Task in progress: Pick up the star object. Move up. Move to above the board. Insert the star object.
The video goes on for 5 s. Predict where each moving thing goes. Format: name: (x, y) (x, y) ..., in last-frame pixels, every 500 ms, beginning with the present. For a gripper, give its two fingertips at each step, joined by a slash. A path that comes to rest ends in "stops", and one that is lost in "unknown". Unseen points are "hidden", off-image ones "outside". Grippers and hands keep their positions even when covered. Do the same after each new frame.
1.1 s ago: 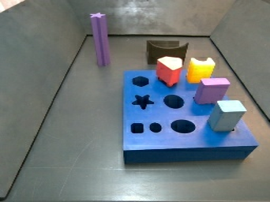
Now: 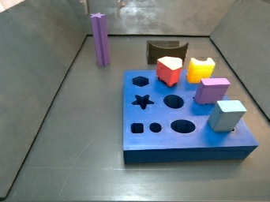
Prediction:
purple star peg: (100, 40) (100, 41) (101, 41) (102, 42) (98, 42) (93, 41) (93, 38) (94, 27) (98, 13) (107, 5) (119, 3)
gripper: (118, 17)/(91, 15) (105, 22)/(76, 21) (106, 24)/(77, 22) (107, 26)/(78, 25) (99, 26)/(86, 25) (97, 26)/(84, 25) (97, 25)/(84, 24) (94, 10)/(80, 9) outside outside outside

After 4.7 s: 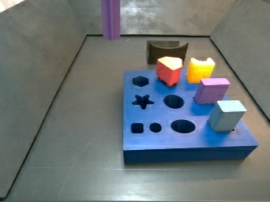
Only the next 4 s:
purple star peg: (111, 4) (124, 2) (132, 4) (135, 20) (139, 42) (141, 53) (143, 64) (146, 70) (148, 72)
gripper: outside outside outside outside (152, 28)/(127, 26) (157, 45)/(134, 42) (153, 51)/(129, 48) (155, 52)/(132, 49) (158, 73)/(137, 69)

